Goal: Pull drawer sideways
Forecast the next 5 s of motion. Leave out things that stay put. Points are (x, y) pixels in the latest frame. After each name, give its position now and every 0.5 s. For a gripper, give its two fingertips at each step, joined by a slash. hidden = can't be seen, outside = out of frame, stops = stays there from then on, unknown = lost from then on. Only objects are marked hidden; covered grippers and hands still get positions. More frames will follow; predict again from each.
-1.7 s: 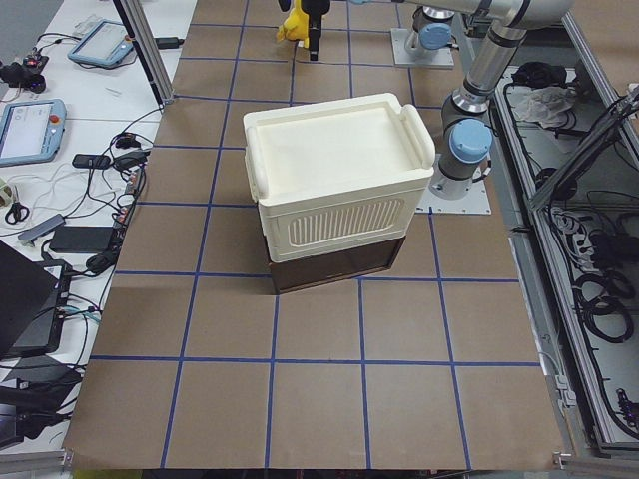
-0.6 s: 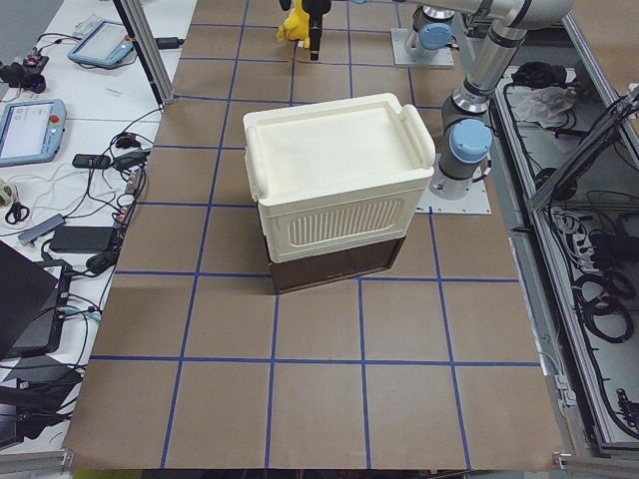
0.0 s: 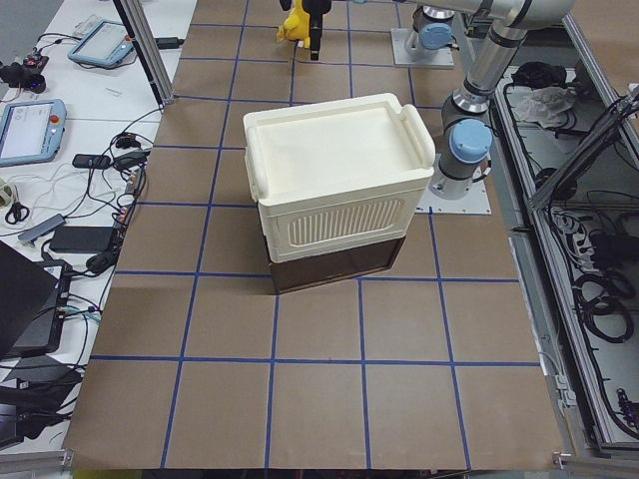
black robot gripper: (315, 60)/(315, 54) (317, 77)/(317, 71) (318, 95)/(318, 88) (321, 115)/(321, 108) (322, 136)/(322, 128) (320, 151)/(320, 143) (318, 164)/(318, 156) (318, 166)/(318, 159) stops

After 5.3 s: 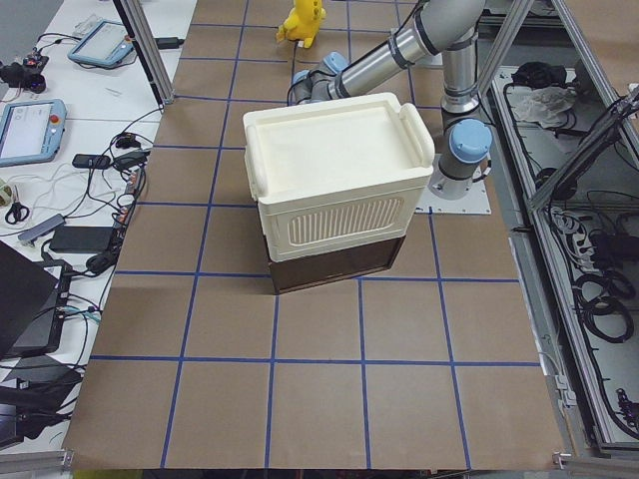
black robot gripper: (316, 168)/(316, 164) (316, 166)/(316, 162) (318, 164)/(318, 160) (319, 161)/(319, 157) (319, 158)/(319, 154) (319, 154)/(319, 150) (319, 150)/(319, 146) (318, 150)/(318, 145) (318, 150)/(318, 143) stops

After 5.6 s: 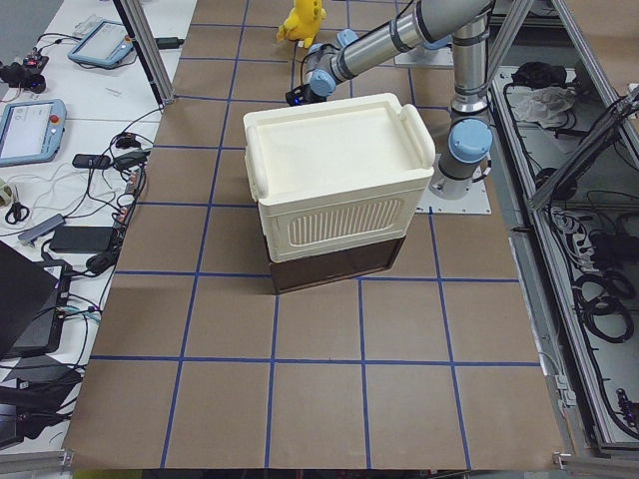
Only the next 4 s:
black robot gripper: (318, 145)/(316, 137) (315, 131)/(313, 123) (312, 117)/(309, 110) (310, 102)/(306, 96) (310, 87)/(308, 81) (311, 71)/(310, 65) (312, 62)/(312, 56) stops

